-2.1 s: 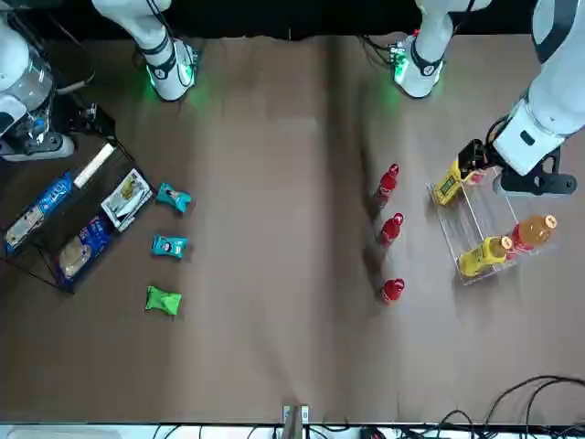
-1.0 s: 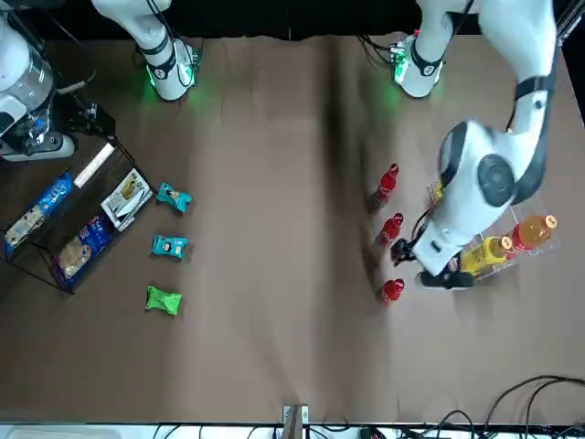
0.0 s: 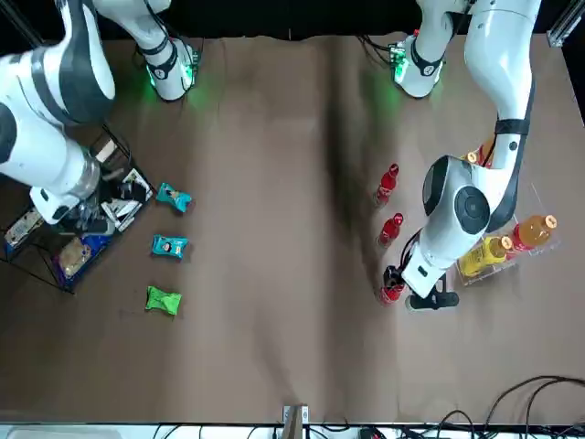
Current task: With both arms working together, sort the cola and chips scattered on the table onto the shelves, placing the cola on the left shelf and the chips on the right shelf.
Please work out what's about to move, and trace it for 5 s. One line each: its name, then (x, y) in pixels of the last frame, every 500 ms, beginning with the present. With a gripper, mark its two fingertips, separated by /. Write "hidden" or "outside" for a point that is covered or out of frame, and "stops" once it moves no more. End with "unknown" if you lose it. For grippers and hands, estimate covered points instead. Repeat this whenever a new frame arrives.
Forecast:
red cola bottle: (391, 292) (391, 292) (391, 292) (390, 292) (438, 254) (528, 173) (560, 151) (538, 149) (527, 147) (524, 145) (524, 140)
green chip bag: (164, 300) (164, 300) (164, 300) (164, 300) (164, 300) (164, 300) (161, 298) (127, 281) (68, 233) (8, 191) hidden
left gripper: (138, 203)/(144, 188) (146, 257)/(154, 244) (151, 296)/(160, 278) (152, 312)/(160, 279) (153, 319)/(161, 284) (154, 316)/(162, 286) (152, 310)/(158, 294) (115, 295)/(121, 277) (55, 247)/(61, 229) (3, 202)/(4, 184) outside
right gripper: (386, 274)/(392, 289) (387, 276)/(394, 290) (388, 278)/(395, 291) (389, 279)/(396, 290) (445, 243)/(450, 255) (544, 157)/(549, 170) (581, 137)/(582, 149) (554, 133)/(560, 144) (541, 131)/(547, 142) (533, 131)/(539, 143) (531, 134)/(533, 152)

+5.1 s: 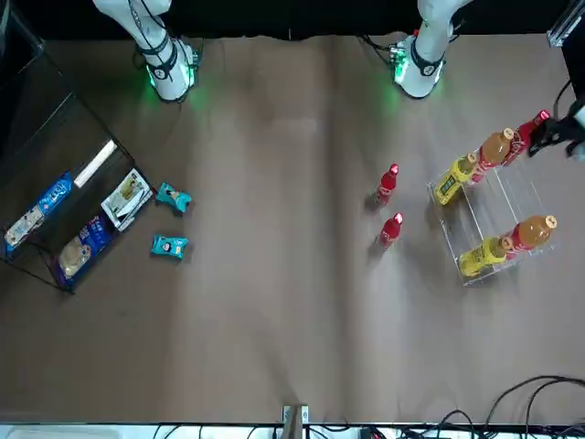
red cola bottle: (389, 231) (389, 231) (389, 231) (389, 231) (389, 231) (389, 233) (392, 232) (429, 213) (488, 185) (537, 168) (543, 170)
teal chip bag: (169, 246) (169, 246) (169, 246) (169, 246) (169, 246) (169, 246) (169, 246) (169, 246) (170, 245) (171, 244) (162, 236)
left gripper: outside outside outside outside outside outside (126, 255)/(133, 234) (154, 265)/(160, 228) (160, 267)/(165, 235) (164, 263)/(168, 239) (155, 250)/(159, 233)
right gripper: (531, 135)/(531, 155) (438, 178)/(442, 196) (390, 208)/(399, 224) (380, 217)/(397, 228) (382, 215)/(399, 227) (383, 215)/(398, 225) (388, 214)/(400, 223) (423, 193)/(437, 203) (492, 166)/(503, 176) (552, 150)/(560, 160) (560, 150)/(567, 160)

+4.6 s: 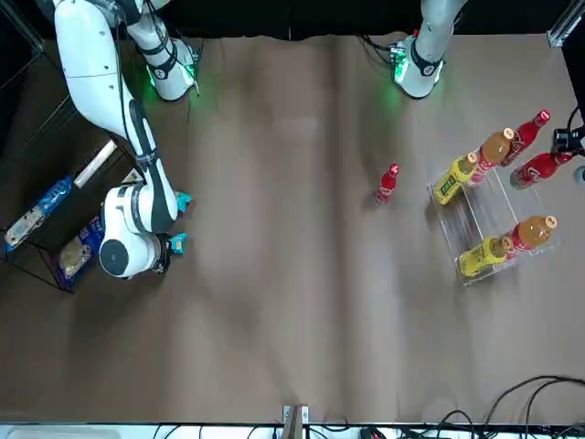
red cola bottle: (540, 168) (543, 170) (546, 169) (546, 163) (543, 164) (535, 170) (534, 166) (532, 163) hidden (530, 160) (530, 160)
teal chip bag: (170, 243) (160, 234) (136, 212) (70, 162) (16, 135) hidden hidden hidden hidden hidden (14, 150)
left gripper: (165, 257)/(168, 240) (153, 248)/(157, 231) (128, 227)/(132, 211) (61, 179)/(66, 163) (7, 151)/(12, 134) outside outside outside (26, 163)/(29, 134) (70, 188)/(63, 161) (121, 221)/(123, 192)
right gripper: (556, 149)/(564, 159) (561, 151)/(568, 161) (564, 149)/(572, 160) (563, 143)/(572, 153) (560, 143)/(568, 154) (550, 149)/(560, 161) (533, 150)/(542, 164) (517, 151)/(524, 167) (477, 157)/(482, 173) (406, 169)/(409, 184) (386, 165)/(395, 178)

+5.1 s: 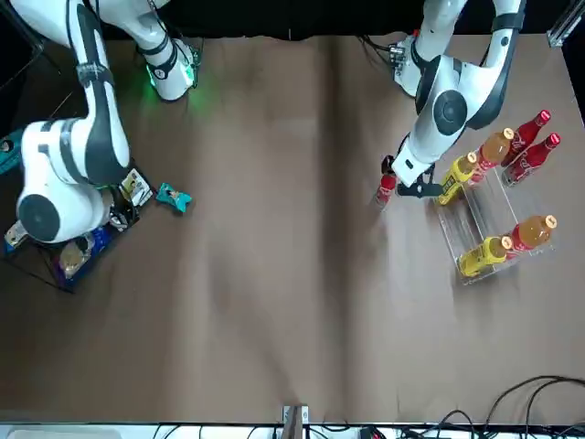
red cola bottle: (387, 185) (387, 185) (386, 185) (385, 187) (389, 191) (422, 193) (475, 183) (521, 176) (546, 177) (550, 188) (546, 196)
left gripper: (128, 225)/(131, 196) (151, 219)/(156, 190) (169, 213)/(174, 186) (174, 207)/(176, 189) (172, 203)/(175, 187) (163, 199)/(165, 183) (121, 176)/(123, 159) (83, 152)/(85, 136) (55, 131)/(57, 114) (39, 130)/(41, 114) (37, 131)/(38, 114)
right gripper: (384, 165)/(393, 177) (383, 164)/(396, 177) (382, 166)/(395, 176) (379, 166)/(391, 176) (384, 168)/(396, 178) (415, 168)/(428, 178) (474, 159)/(484, 170) (528, 155)/(535, 166) (562, 158)/(570, 169) (567, 169)/(575, 180) (563, 177)/(571, 188)

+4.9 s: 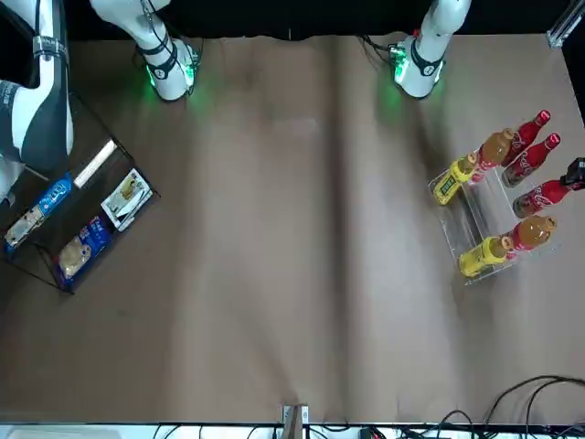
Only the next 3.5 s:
left gripper: (37, 131)/(38, 114) (37, 131)/(38, 114) (40, 141)/(42, 114) (62, 168)/(66, 149) (85, 196)/(91, 181) (112, 212)/(116, 198) (133, 211)/(137, 197) (138, 207)/(142, 191)
right gripper: (562, 177)/(570, 188) (568, 174)/(576, 185) (561, 173)/(569, 184) (551, 172)/(555, 187) (514, 177)/(517, 194) (479, 176)/(483, 194) (490, 148)/(492, 168) (494, 119)/(495, 139)

